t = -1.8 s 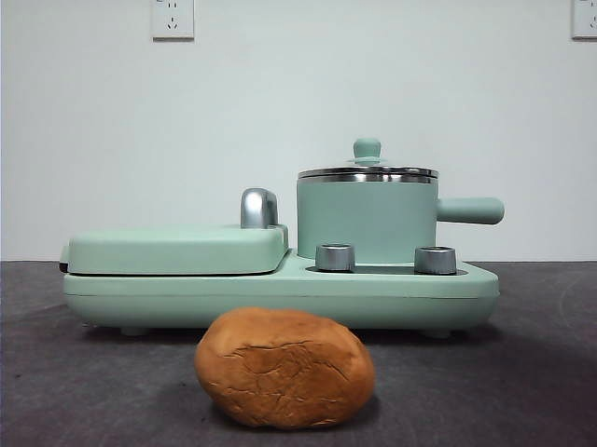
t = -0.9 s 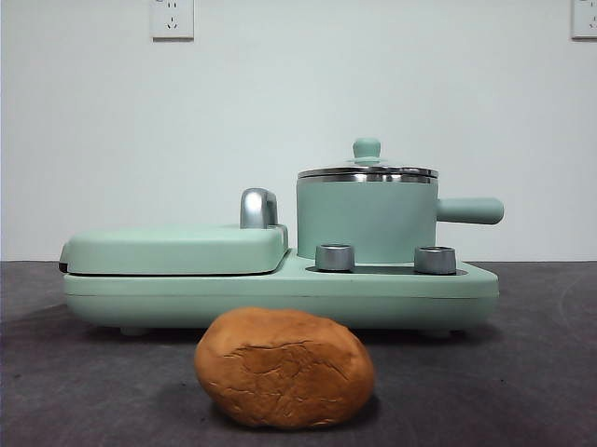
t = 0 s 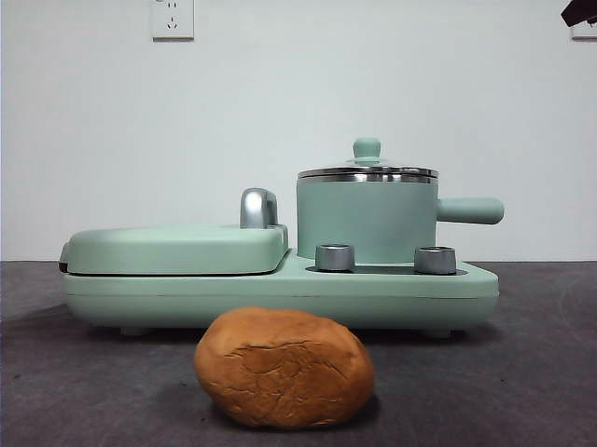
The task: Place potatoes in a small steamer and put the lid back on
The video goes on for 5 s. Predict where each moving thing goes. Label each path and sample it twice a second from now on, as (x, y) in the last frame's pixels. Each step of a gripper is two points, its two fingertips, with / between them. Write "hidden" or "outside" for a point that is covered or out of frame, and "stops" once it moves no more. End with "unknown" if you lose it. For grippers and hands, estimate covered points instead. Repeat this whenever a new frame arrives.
glass lid with green knob: (368, 167) (368, 167) (368, 167) (368, 167) (368, 167) (368, 167) (368, 167) (368, 167) (368, 163) (357, 112) (306, 36)
left gripper: outside (158, 7)/(188, 0) (224, 41)/(254, 31) (307, 80)/(337, 69) (347, 114)/(376, 106) (358, 144)/(389, 138) (359, 153)/(386, 149) (362, 153)/(383, 150) (363, 148)/(384, 145) (348, 94)/(371, 89) (287, 11)/(315, 10)

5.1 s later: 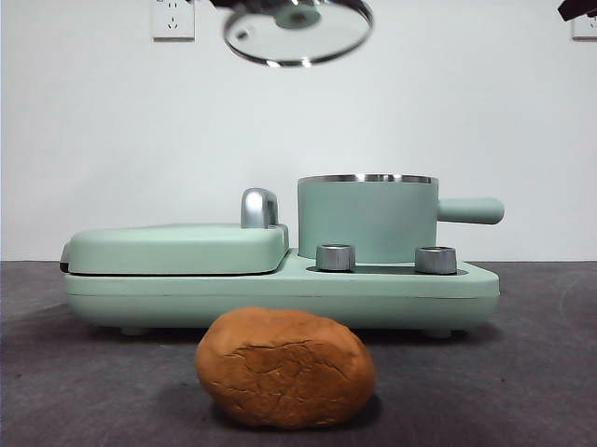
glass lid with green knob: (298, 27) (218, 4) (108, 24) (51, 29) (43, 37) stops
brown potato: (285, 368) (285, 368) (285, 368) (285, 368) (285, 368) (285, 371) (284, 372) (283, 373) (300, 358) (358, 247) (409, 92)
right gripper: (560, 14)/(566, 20) (523, 10)/(544, 14) (450, 56)/(470, 68) (349, 178)/(364, 176) (260, 289)/(302, 266) (271, 394)/(319, 351) (278, 315)/(318, 289) (273, 309)/(317, 286) (281, 357)/(335, 326) (342, 242)/(390, 220) (389, 81)/(435, 70)

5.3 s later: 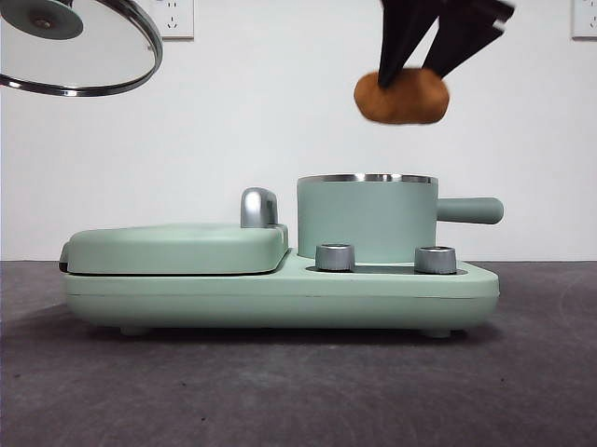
glass lid with green knob: (40, 40) (40, 40) (40, 40) (40, 40) (47, 27) (114, 31) (199, 43) (290, 60) (345, 95) (365, 136) (367, 157)
brown potato: (401, 96) (373, 144) (364, 185) hidden hidden hidden hidden hidden hidden hidden hidden
left gripper: outside outside outside outside outside outside (191, 13)/(224, 6) (280, 35)/(309, 29) (336, 75)/(362, 69) (358, 117)/(381, 113) (360, 139)/(383, 137)
right gripper: (384, 86)/(425, 78) (359, 135)/(393, 131) (353, 181)/(381, 179) (353, 190)/(380, 188) (363, 126)/(389, 127) outside outside outside outside outside outside

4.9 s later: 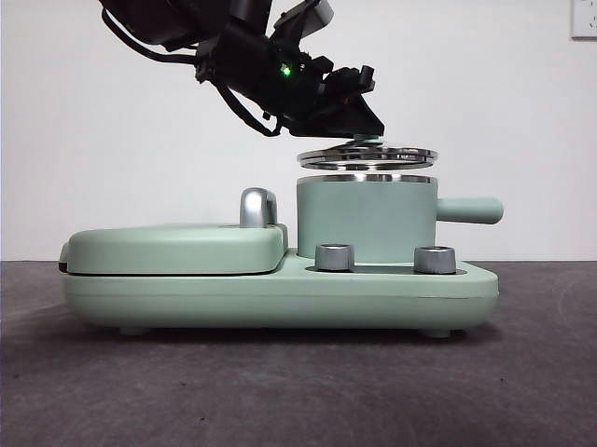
glass lid with green knob: (368, 154) (365, 165) (361, 165) (366, 167) stops
left gripper: (361, 135)/(383, 132) (359, 150)/(381, 147) (356, 150)/(377, 147) (359, 151)/(381, 148) stops

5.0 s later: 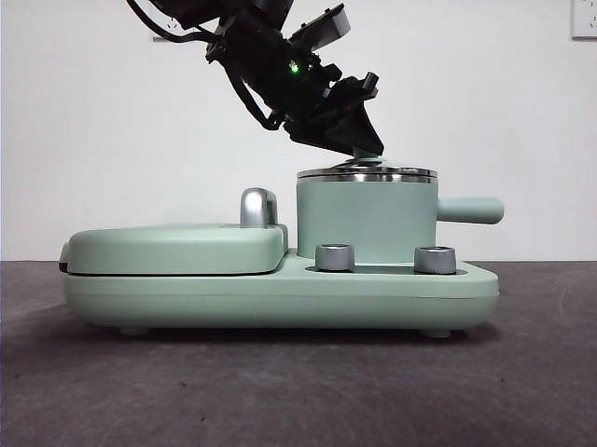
left gripper: (360, 153)/(382, 152) (355, 155)/(386, 152) (335, 127)/(376, 116) (270, 63)/(310, 37) (171, 45)/(213, 10) (70, 54)/(118, 8) (0, 79)/(9, 37) outside outside outside outside

